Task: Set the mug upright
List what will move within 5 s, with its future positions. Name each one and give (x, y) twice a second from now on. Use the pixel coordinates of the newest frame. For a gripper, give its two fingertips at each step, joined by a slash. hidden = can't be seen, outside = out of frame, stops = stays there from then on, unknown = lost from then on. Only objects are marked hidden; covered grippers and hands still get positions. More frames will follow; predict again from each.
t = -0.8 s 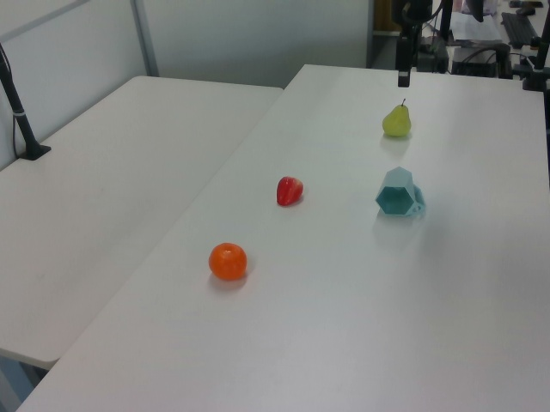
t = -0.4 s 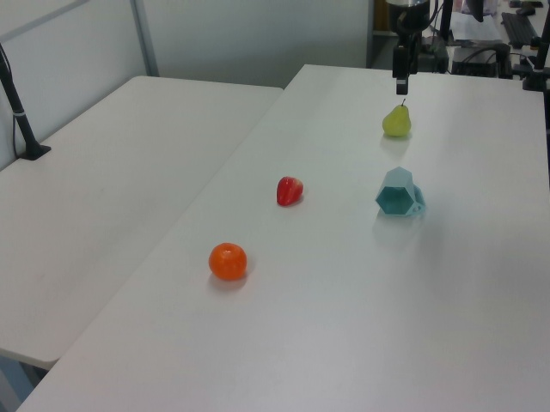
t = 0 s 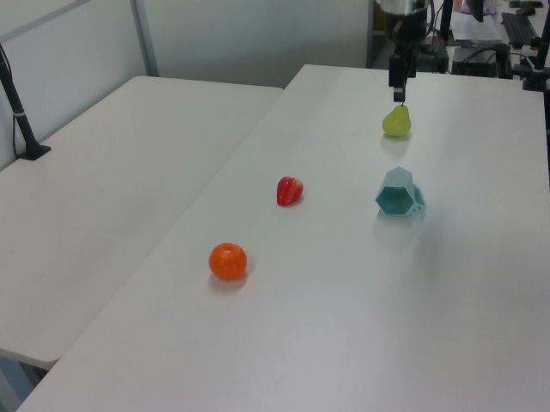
teal hexagonal mug: (400, 193) (400, 193) (400, 193) (400, 193) (405, 181) (408, 165) (390, 173) (371, 195) (373, 203) stops
robot gripper: (399, 101)/(402, 85) (399, 155)/(401, 135) (392, 201)/(397, 176) (393, 199)/(396, 181) (398, 181)/(399, 175) (400, 165)/(401, 160) (385, 168)/(386, 164) (369, 185)/(370, 181) (371, 192)/(372, 183) (380, 164)/(382, 148) (392, 121)/(394, 104)

